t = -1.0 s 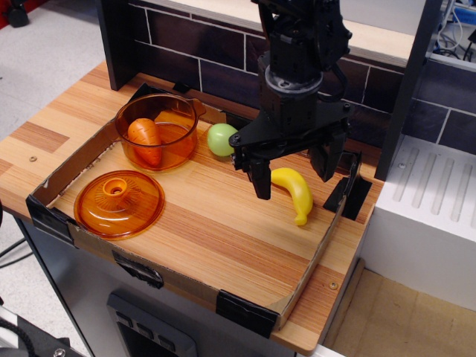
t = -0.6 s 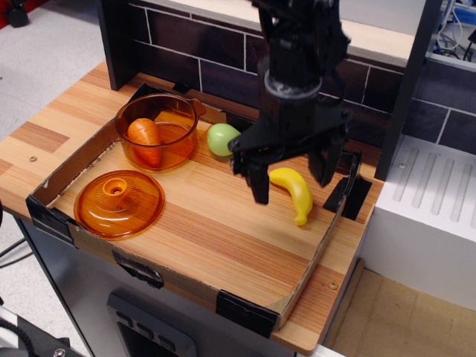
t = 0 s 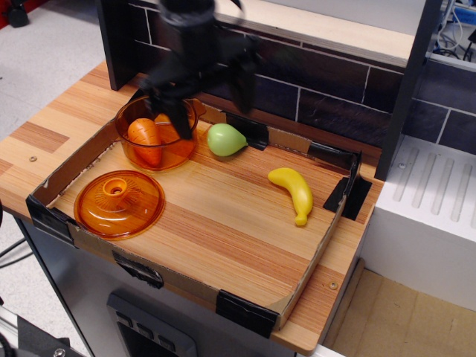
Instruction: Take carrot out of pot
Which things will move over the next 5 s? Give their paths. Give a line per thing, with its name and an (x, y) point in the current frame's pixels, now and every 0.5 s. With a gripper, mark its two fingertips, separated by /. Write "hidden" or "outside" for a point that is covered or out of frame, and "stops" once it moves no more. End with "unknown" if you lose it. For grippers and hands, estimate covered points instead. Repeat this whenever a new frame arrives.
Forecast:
orange toy carrot: (146, 141) (146, 141) (146, 141) (146, 141) (144, 141) (152, 139) (159, 140) (163, 127) (155, 79) (198, 159) (195, 199)
black robot gripper: (187, 138)/(245, 113) (122, 96)/(179, 71) (116, 109)/(170, 91) (122, 132)/(176, 114) (127, 138)/(180, 120) (133, 147)/(182, 129) (141, 146)/(176, 132) (143, 134)/(178, 117) (134, 91)/(170, 71) (176, 166)/(217, 147) (168, 196)/(214, 176)

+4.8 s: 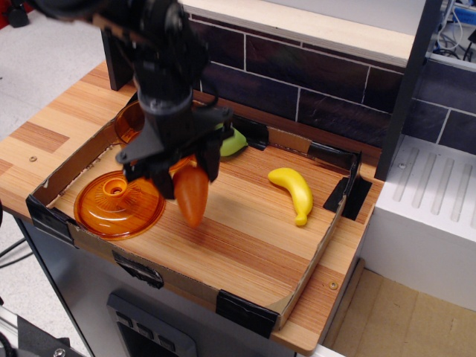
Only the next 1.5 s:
orange toy carrot: (191, 195) (201, 206) (211, 217) (221, 228)
black robot gripper: (168, 199)/(211, 181) (169, 192)/(217, 170) (169, 186)/(223, 158) (170, 180)/(229, 147)

